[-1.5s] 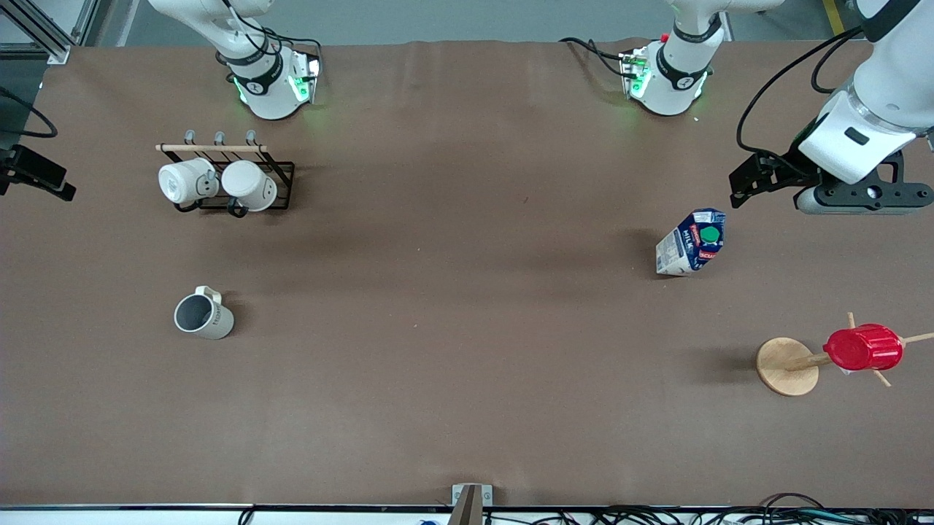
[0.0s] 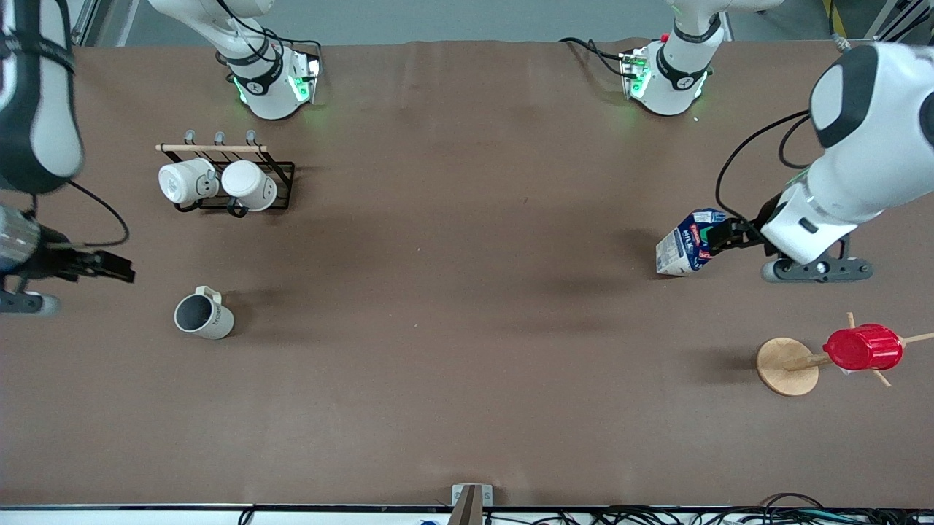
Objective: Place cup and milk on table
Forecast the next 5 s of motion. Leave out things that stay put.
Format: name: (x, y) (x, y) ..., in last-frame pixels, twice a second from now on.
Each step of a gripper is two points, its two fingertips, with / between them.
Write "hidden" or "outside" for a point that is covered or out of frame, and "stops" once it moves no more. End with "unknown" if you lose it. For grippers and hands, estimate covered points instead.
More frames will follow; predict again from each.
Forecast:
grey mug: (203, 314) (203, 314) (203, 314) (205, 316) (208, 316) (279, 314) (389, 305) (442, 294) (457, 289) stops
blue and white milk carton: (689, 244) (689, 244) (689, 244) (689, 244) (689, 244) (699, 248) (696, 263) (688, 281) (651, 286) (574, 279) (528, 281)
robot's left gripper: (712, 252)/(764, 251) (689, 261)/(736, 261) (682, 254)/(726, 254) (684, 249)/(726, 248) (683, 245)/(721, 245) (697, 248)/(710, 247) (707, 266)/(714, 265) (710, 287)/(717, 286) (657, 290)/(659, 290) (576, 278)/(578, 278) (532, 284)/(533, 284)
robot's right gripper: (78, 276)/(130, 277) (137, 316)/(181, 314) (159, 319)/(198, 317) (177, 321)/(194, 320) (184, 322)/(185, 322) (256, 321)/(258, 321) (376, 305)/(378, 305) (424, 294)/(426, 294) (439, 290)/(441, 290) (428, 292)/(450, 293) (341, 298)/(388, 309)

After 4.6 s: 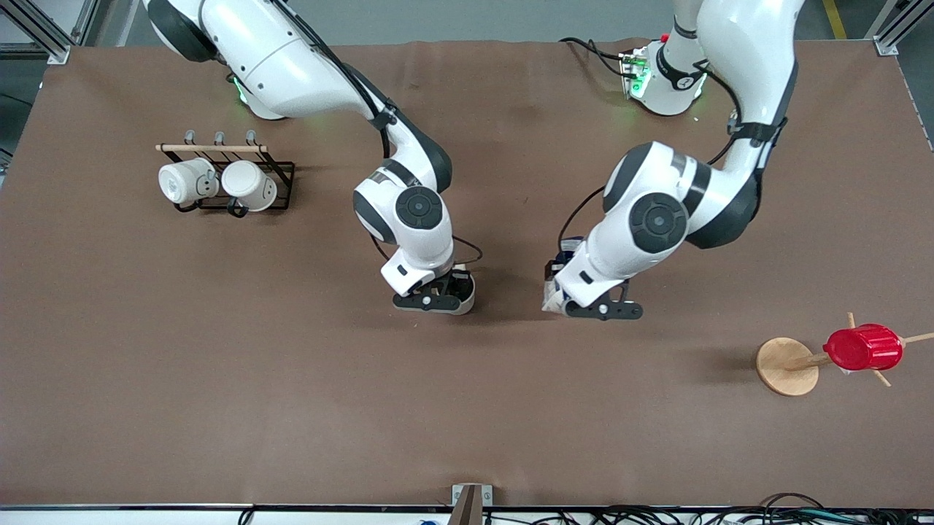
blue and white milk carton: (565, 279) (524, 282) (503, 286) (493, 287) stops
robot's left gripper: (570, 279)/(572, 280) (528, 286)/(530, 286) (511, 286)/(512, 286) (504, 283)/(509, 283) (492, 283)/(524, 283) (514, 295)/(561, 293) (632, 276)/(684, 271) (700, 227)/(752, 222) (724, 220)/(778, 216) (752, 229)/(812, 230) (749, 232)/(810, 233)
robot's right gripper: (425, 292)/(450, 294) (318, 298)/(366, 310) (134, 267)/(191, 282) (7, 209)/(72, 217) (16, 205)/(78, 212) stops

